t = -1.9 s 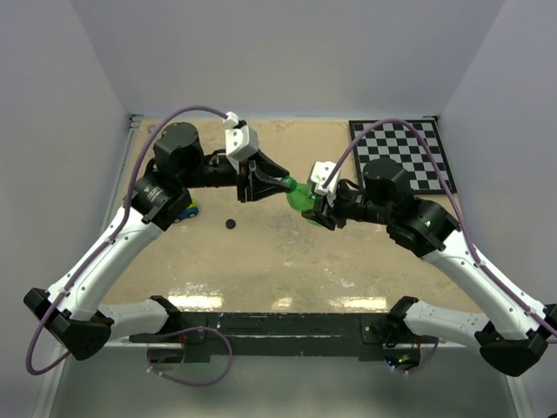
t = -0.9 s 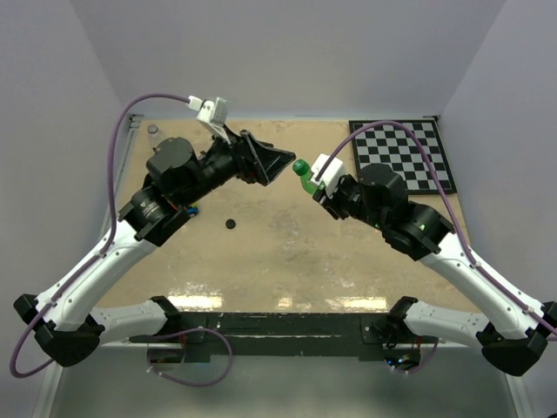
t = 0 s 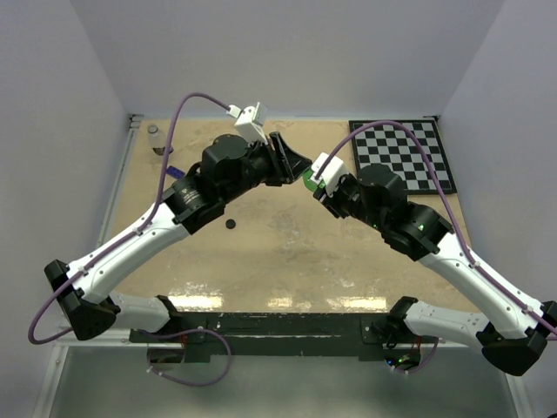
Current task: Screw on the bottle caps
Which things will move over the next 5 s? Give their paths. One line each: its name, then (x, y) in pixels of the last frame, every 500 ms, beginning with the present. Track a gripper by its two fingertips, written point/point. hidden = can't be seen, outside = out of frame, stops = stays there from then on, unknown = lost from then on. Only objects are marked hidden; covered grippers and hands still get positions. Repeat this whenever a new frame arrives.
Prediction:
green bottle: (314, 185) (313, 184) (307, 212) (312, 200) (317, 187) (319, 184) (318, 183) (317, 183) (317, 183) (307, 197) (303, 199)
green bottle cap: hidden hidden (290, 201) (298, 185) (306, 169) hidden hidden hidden hidden (284, 191) (288, 184)
robot's left gripper: (299, 161)/(310, 161) (299, 159)/(308, 163) (300, 194)/(300, 209) (291, 166)/(304, 202) (286, 156)/(307, 159) (297, 158)/(315, 158) (299, 159)/(314, 159) (301, 161)/(313, 160) (302, 161)/(312, 161) (305, 156)/(309, 161) (295, 147)/(304, 161)
robot's right gripper: (320, 193)/(328, 182) (313, 195)/(320, 184) (301, 225)/(303, 210) (307, 212)/(312, 199) (321, 196)/(329, 185) (326, 193)/(334, 182) (325, 194)/(333, 183) (324, 194)/(332, 183) (324, 194)/(332, 183) (309, 208)/(314, 195) (305, 209)/(310, 196)

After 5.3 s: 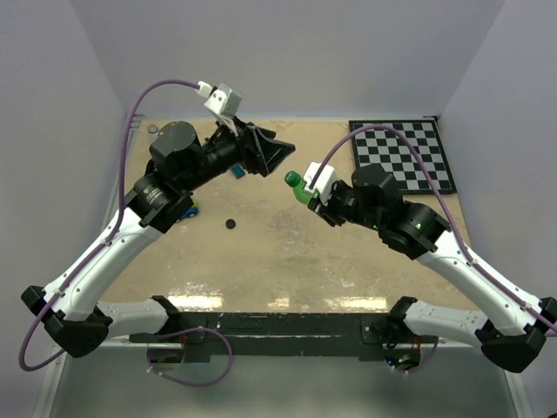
green bottle: (305, 193) (309, 188) (309, 188) (312, 188) (316, 191) (308, 208) (312, 191) (314, 184) (313, 184) (312, 184) (310, 189)
green bottle cap: (292, 179) hidden hidden hidden (303, 173) (294, 192) (298, 175) (301, 169) (301, 170) (300, 169) (297, 174)
robot's left gripper: (276, 134)/(295, 146) (283, 157)/(304, 159) (285, 167)/(302, 167) (296, 167)/(304, 167) (301, 166)/(306, 172) (301, 193)/(301, 194) (279, 143)/(295, 167) (291, 160)/(312, 163) (289, 165)/(305, 166) (297, 168)/(303, 169) (294, 171)/(300, 175)
robot's right gripper: (312, 204)/(318, 192) (317, 198)/(324, 187) (318, 199)/(325, 187) (318, 199)/(325, 188) (315, 204)/(321, 192) (307, 225)/(309, 211) (313, 202)/(318, 189) (317, 195)/(324, 183) (320, 195)/(327, 183) (319, 195)/(326, 184) (314, 200)/(320, 188)

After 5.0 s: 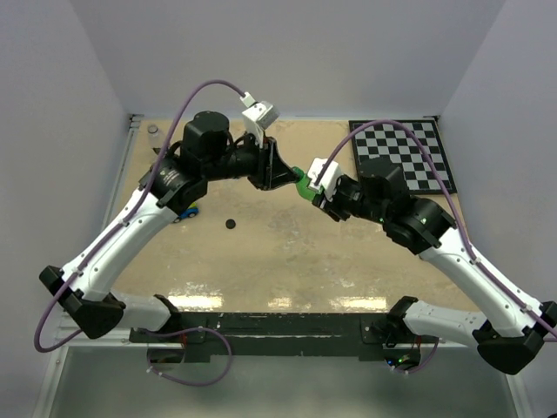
green bottle: (310, 189) (304, 205) (300, 204) (297, 202) (298, 201) (296, 191) (286, 171) (279, 162) stops
green bottle cap: (297, 174) (286, 192) (283, 191) (281, 188) (284, 185) (287, 183) hidden hidden hidden hidden hidden
robot's left gripper: (293, 172)/(298, 176) (281, 189)/(282, 198) (278, 174)/(283, 212) (289, 176)/(295, 209) (296, 179)/(299, 192) (294, 168)/(300, 177) (281, 146)/(290, 152) (277, 138)/(286, 142) (278, 137)/(288, 141) (269, 136)/(294, 146) (201, 89)/(233, 91)
robot's right gripper: (314, 201)/(319, 189) (307, 218)/(309, 204) (301, 217)/(304, 204) (296, 211)/(300, 198) (297, 215)/(301, 202) (295, 217)/(312, 185) (324, 200)/(354, 176) (340, 204)/(373, 184) (342, 205)/(375, 186) (342, 205)/(375, 186) (340, 200)/(374, 180)

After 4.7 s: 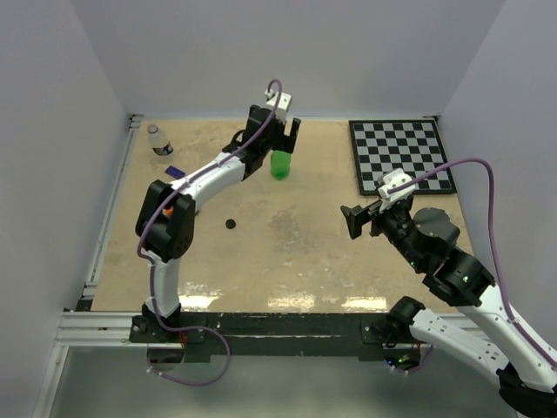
clear bottle with dark label: (160, 143) (160, 143) (160, 143) (159, 142) (176, 130) (229, 163) (261, 189) (268, 195) (274, 200) (288, 204) (298, 206)
robot's left gripper: (264, 126)/(291, 135) (152, 97)/(185, 91) (133, 133)/(159, 124) (145, 128)/(152, 126) (160, 116)/(170, 114) (245, 135)/(253, 142) (267, 164)/(271, 175) (274, 169)/(275, 181) (276, 175)/(277, 188) (251, 149)/(269, 172) (218, 194)/(243, 198)
robot's right gripper: (342, 205)/(375, 186) (336, 197)/(370, 178) (334, 198)/(367, 179) (331, 198)/(364, 180) (315, 199)/(345, 177) (290, 206)/(312, 177) (274, 208)/(291, 175) (267, 215)/(278, 183) (271, 209)/(274, 196) (292, 217)/(298, 204) (308, 217)/(315, 205)

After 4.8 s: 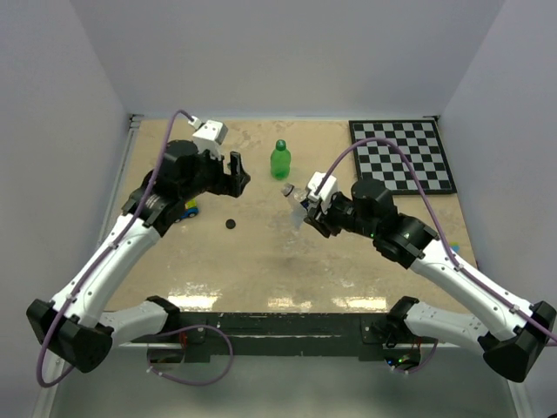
clear bottle with dark label: (298, 206) (300, 206) (303, 206) (303, 206) (301, 208) (295, 214) (296, 217) stops
black bottle cap: (231, 224) (231, 224) (231, 224) (231, 222) (241, 212) (265, 198) (272, 203) (278, 206) stops
robot's left gripper: (222, 169)/(249, 177) (217, 215)/(238, 219) (223, 223)/(238, 226) (227, 222)/(235, 224) (235, 206)/(243, 208) (267, 196)/(268, 203) (269, 193)/(268, 201) (273, 198)/(272, 206) (275, 199)/(274, 207) (275, 201)/(274, 209) (277, 198)/(277, 205)
robot's right gripper: (306, 217)/(314, 205) (309, 216)/(317, 204) (312, 216)/(320, 203) (314, 216)/(321, 203) (312, 218)/(318, 205) (304, 224)/(309, 210) stops

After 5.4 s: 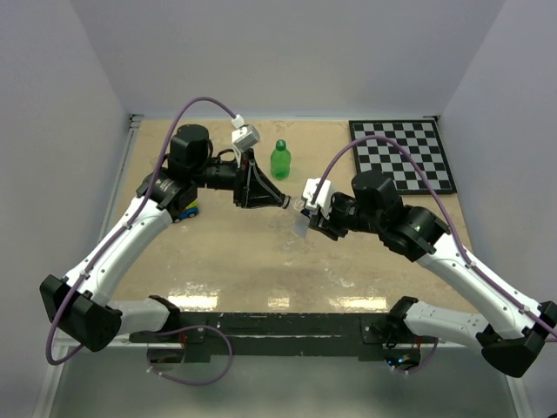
clear bottle with dark label: (300, 215) (301, 218) (298, 225) (296, 226) (297, 224) (297, 220) (298, 216) (298, 214) (299, 211) (300, 211) (303, 208)
black bottle cap: (285, 201) (286, 205) (281, 212) (278, 211) (279, 207) (282, 204) (284, 200) (286, 198) (287, 195) (288, 196) (290, 192)
robot's left gripper: (281, 196)/(282, 202) (285, 198)/(285, 206) (280, 207)/(279, 217) (276, 207)/(274, 219) (278, 202)/(278, 213) (279, 195)/(279, 205) (281, 193)/(281, 202) (283, 191)/(283, 199) (284, 189)/(285, 196) stops
robot's right gripper: (311, 222)/(316, 208) (312, 226)/(316, 211) (307, 238)/(310, 223) (300, 240)/(302, 226) (302, 237)/(306, 224) (302, 231)/(306, 217) (304, 228)/(308, 214) (306, 225)/(311, 210) (306, 221)/(311, 207) stops

